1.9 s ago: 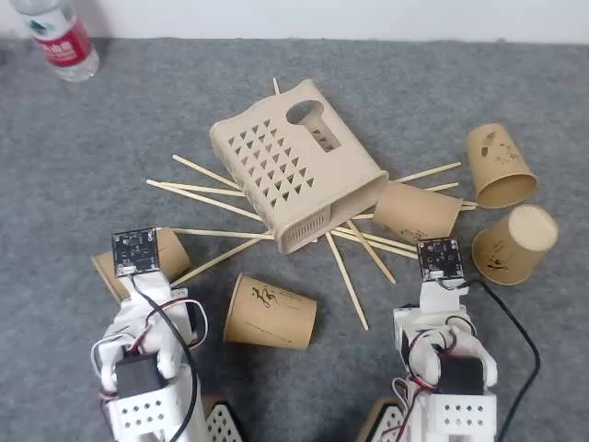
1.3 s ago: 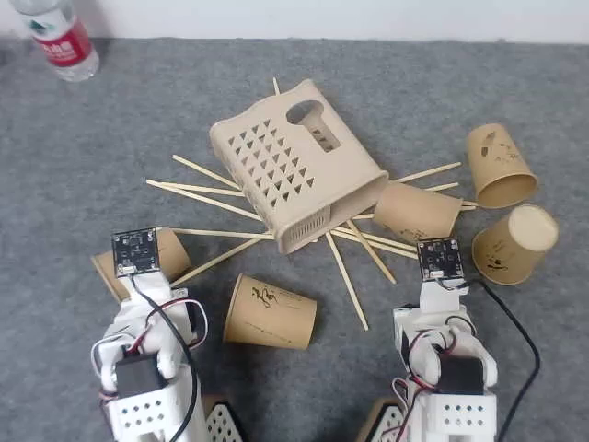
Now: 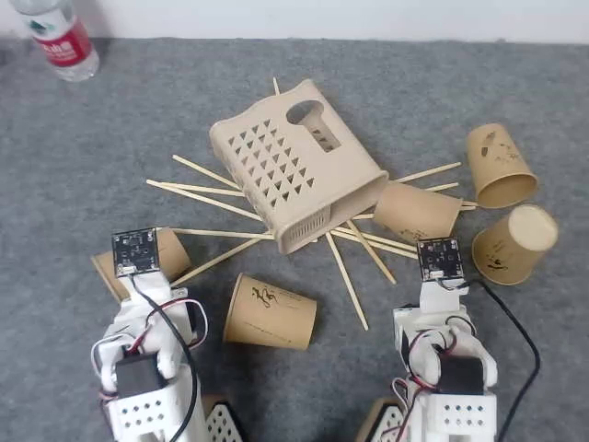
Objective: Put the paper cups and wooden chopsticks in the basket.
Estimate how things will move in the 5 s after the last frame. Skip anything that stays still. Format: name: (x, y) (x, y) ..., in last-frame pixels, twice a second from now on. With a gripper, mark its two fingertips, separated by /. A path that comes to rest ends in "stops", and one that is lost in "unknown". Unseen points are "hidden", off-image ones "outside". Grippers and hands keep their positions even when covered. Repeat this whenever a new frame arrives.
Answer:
left gripper: (166, 285)/(175, 285) (163, 281)/(177, 281) (152, 270)/(177, 268) (134, 254)/(174, 249) (132, 234)/(176, 227) (133, 213)/(180, 205) (138, 205)/(188, 192) (142, 209)/(193, 192) stops
right gripper: (410, 306)/(419, 305) (410, 305)/(419, 304) (412, 293)/(421, 291) (415, 273)/(425, 270) (422, 236)/(439, 231) (430, 195)/(455, 187) (399, 127)/(434, 112) (327, 113)/(364, 91) (308, 116)/(342, 94) (304, 116)/(335, 96) (308, 120)/(327, 107)

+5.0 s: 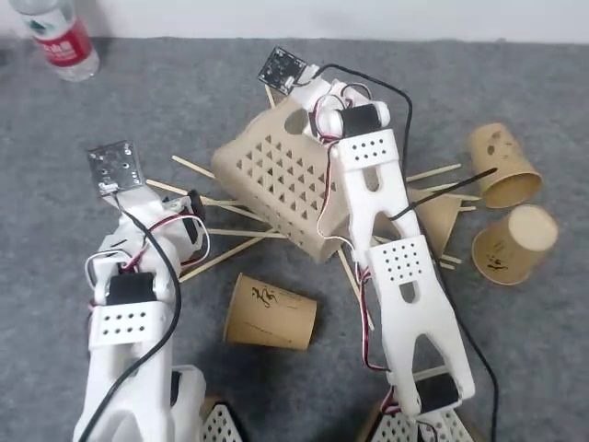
beige plastic basket: (299, 171) (299, 141) (350, 115) (370, 110) (354, 196) (335, 187) (330, 177) (326, 166) (321, 153) (314, 134) (300, 141)
left gripper: (143, 210)/(194, 192) (143, 210)/(194, 192) (109, 147)/(168, 128) (96, 134)/(162, 117) (127, 148)/(193, 139) (143, 146)/(209, 140) (192, 135)/(258, 135) (241, 124)/(308, 129) (282, 115)/(345, 125) (286, 115)/(330, 124) (280, 116)/(307, 126)
right gripper: (308, 120)/(327, 107) (318, 78)/(337, 66) (396, 35)/(428, 26) (461, 24)/(498, 19) (449, 87)/(481, 80) (411, 111)/(433, 105) (400, 105)/(420, 97) (388, 99)/(406, 89) (378, 96)/(394, 83) (371, 105)/(387, 85) (352, 115)/(372, 97)

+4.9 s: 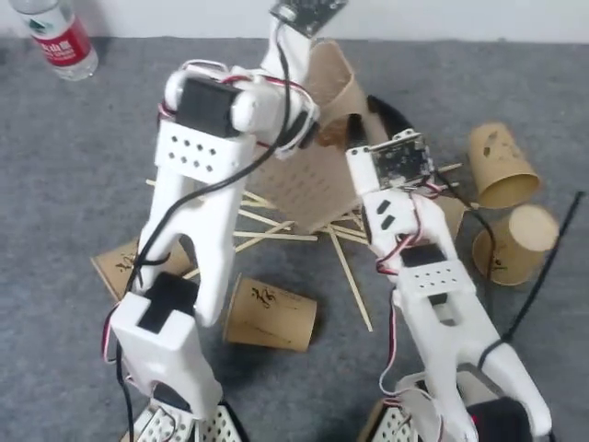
beige plastic basket: (302, 138) (290, 151) (294, 154) (299, 127) (274, 118) (256, 128) (267, 138) (277, 146) (285, 153) (292, 158) (292, 158)
wooden chopstick: (342, 258) (339, 255) (326, 256) (324, 254) (327, 250) (327, 250) (327, 250) (327, 252) stops
wooden chopstick: (235, 251) (238, 254) (241, 254) (240, 264) (239, 271) stops
wooden chopstick: (219, 204) (220, 203) (224, 198) (220, 201) (215, 205) (215, 208) (213, 208) (212, 210) stops
wooden chopstick: (237, 234) (237, 237) (237, 239) (236, 256) (236, 269) stops
wooden chopstick: (234, 203) (231, 218) (229, 227) stops
left gripper: (281, 115)/(308, 125) (278, 118)/(304, 129) (288, 126)/(314, 139) (287, 126)/(310, 139) (273, 127)/(295, 138) (267, 129)/(289, 140) (263, 118)/(290, 130) (274, 118)/(317, 136) (288, 121)/(352, 146) (270, 128)/(349, 154) (124, 147)/(198, 149)
right gripper: (354, 114)/(370, 96) (345, 120)/(378, 101) (353, 129)/(402, 106) (370, 154)/(419, 130) (375, 188)/(422, 163) (396, 187)/(447, 164) (420, 154)/(470, 143) (438, 148)/(487, 144) (455, 149)/(503, 151) (466, 160)/(512, 165) (446, 207)/(497, 207)

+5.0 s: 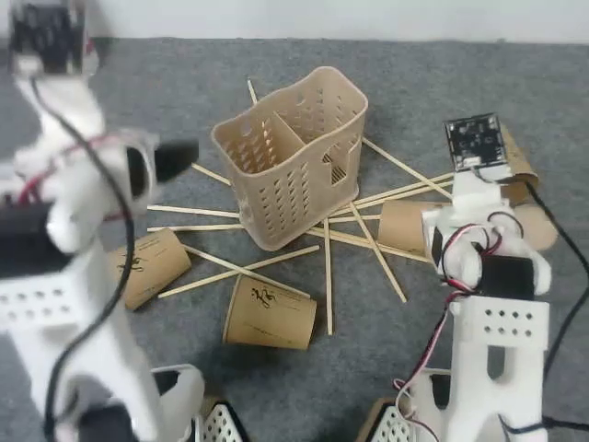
brown paper cup: (421, 229) (417, 223) (412, 216) (424, 199) (407, 113) (350, 83) (331, 91) (324, 105) (319, 112) stops
brown paper cup: (142, 266) (142, 266) (142, 266) (142, 266) (142, 266) (142, 266) (142, 266) (142, 266) (143, 263) (148, 255) (119, 243)
wooden chopstick: (236, 269) (236, 269) (236, 269) (236, 269) (236, 269) (236, 269) (236, 269) (236, 269) (237, 266) (240, 260) (242, 254)
left gripper: (124, 147)/(198, 149) (120, 187)/(189, 179) (116, 227)/(181, 209) (119, 236)/(180, 215) (125, 239)/(183, 217) (126, 239)/(183, 216) (121, 249)/(174, 222) (114, 260)/(162, 231) (113, 265)/(154, 236) (121, 260)/(153, 238) (116, 247)/(141, 233)
right gripper: (446, 207)/(497, 207) (442, 210)/(480, 209) (437, 213)/(463, 211) (420, 199)/(444, 192) (401, 124)/(427, 115) (354, 74)/(379, 65) (361, 90)/(392, 77) (383, 120)/(422, 103) (397, 140)/(441, 119) (399, 144)/(443, 123) (403, 150)/(447, 128)

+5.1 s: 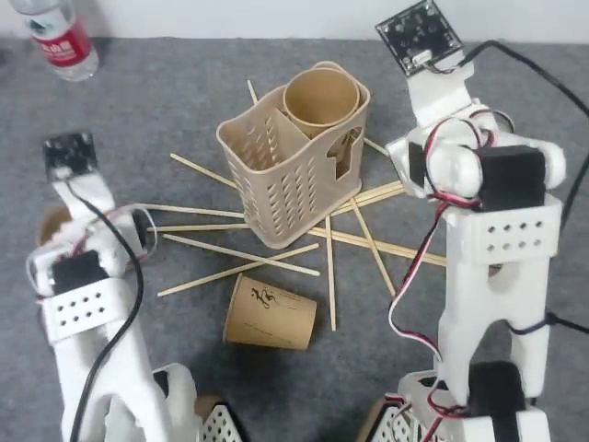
beige plastic basket: (295, 155) (295, 155) (295, 155) (295, 155) (295, 155) (295, 155) (295, 155) (295, 155) (306, 155) (317, 156) (315, 154)
brown paper cup: (319, 112) (319, 112) (319, 112) (319, 112) (319, 112) (319, 112) (319, 112) (319, 112) (327, 111) (335, 110) (334, 107)
brown paper cup: (87, 238) (170, 118) (251, 45) (306, 56) (315, 81) (321, 103) (321, 103) (321, 103) (329, 102) (337, 100) (335, 97)
left gripper: (106, 238)/(129, 226) (181, 126)/(209, 120) (255, 65)/(284, 68) (306, 82)/(332, 94) (303, 89)/(343, 98) (259, 79)/(327, 80) (240, 153)/(299, 164) (221, 227)/(270, 249) (225, 279)/(266, 308) (236, 282)/(263, 305) (221, 272)/(264, 297)
right gripper: (405, 152)/(449, 130) (431, 194)/(478, 182) (447, 222)/(495, 218) (447, 227)/(495, 224) (448, 227)/(495, 224) (449, 227)/(497, 224) (449, 227)/(497, 224) (449, 227)/(497, 224) (448, 226)/(496, 223) (447, 225)/(495, 222) (433, 227)/(480, 219)

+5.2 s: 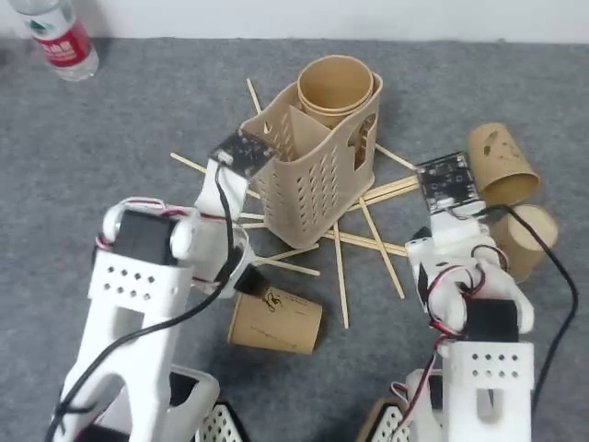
brown paper cup: (275, 318) (290, 325) (305, 332) (322, 327) (321, 294) (288, 320) (275, 383) (276, 376) (277, 383) (278, 381) (283, 325)
left gripper: (214, 267)/(268, 295) (234, 290)/(275, 320) (255, 313)/(283, 345) (277, 328)/(293, 361) (281, 303)/(298, 332) (242, 284)/(271, 311) (204, 292)/(241, 325) (223, 306)/(245, 347) (251, 335)/(260, 384) (254, 351)/(260, 396) (225, 272)/(241, 287)
right gripper: (425, 227)/(473, 218) (424, 228)/(472, 218) (423, 229)/(470, 218) (422, 229)/(469, 218) (430, 228)/(477, 219) (440, 227)/(487, 220) stops

